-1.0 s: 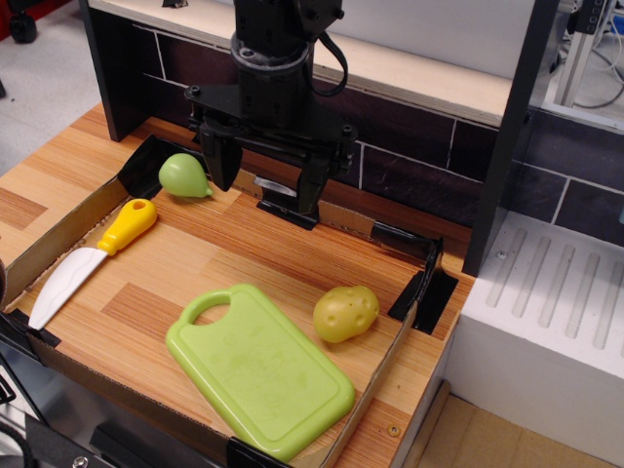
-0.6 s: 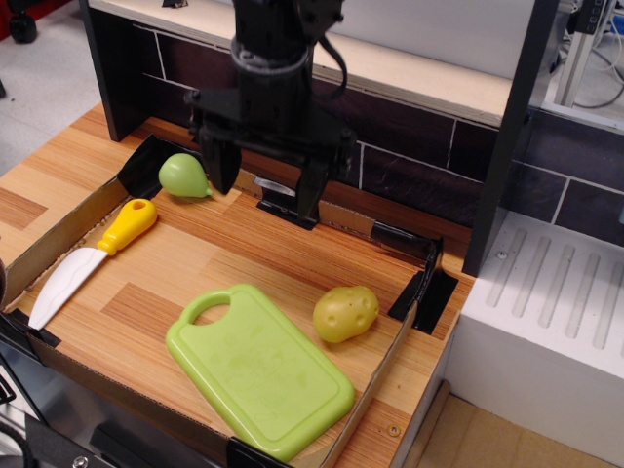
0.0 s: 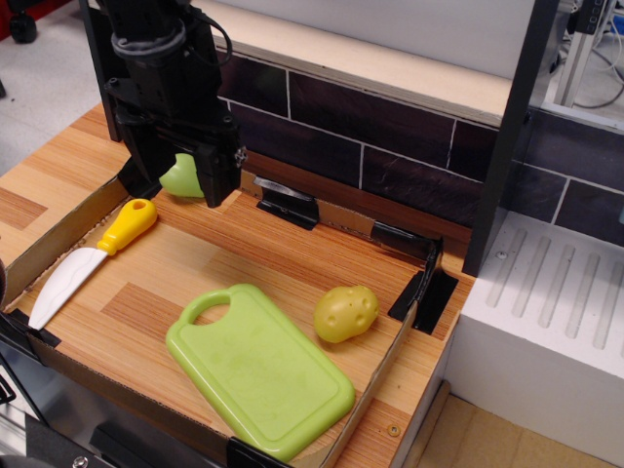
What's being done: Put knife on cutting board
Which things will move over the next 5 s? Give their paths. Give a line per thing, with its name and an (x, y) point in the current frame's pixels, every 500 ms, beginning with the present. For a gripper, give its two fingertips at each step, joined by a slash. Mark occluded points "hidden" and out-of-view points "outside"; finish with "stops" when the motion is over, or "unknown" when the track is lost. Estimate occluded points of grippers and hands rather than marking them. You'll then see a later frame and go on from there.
toy knife with yellow handle and white blade: (94, 259) (94, 259) (94, 259) (96, 260) (105, 263) (119, 244) (134, 225) (204, 256) (255, 316) (255, 361) (254, 373)
black robot gripper: (151, 179)/(215, 205) (120, 198)/(177, 221) (126, 219)/(178, 241) (125, 212)/(176, 235) (124, 218)/(174, 243) (136, 202)/(182, 218) (147, 185)/(190, 194) (185, 208)/(237, 204) (209, 267)/(261, 254) (211, 309)/(266, 297) (196, 320)/(279, 301)

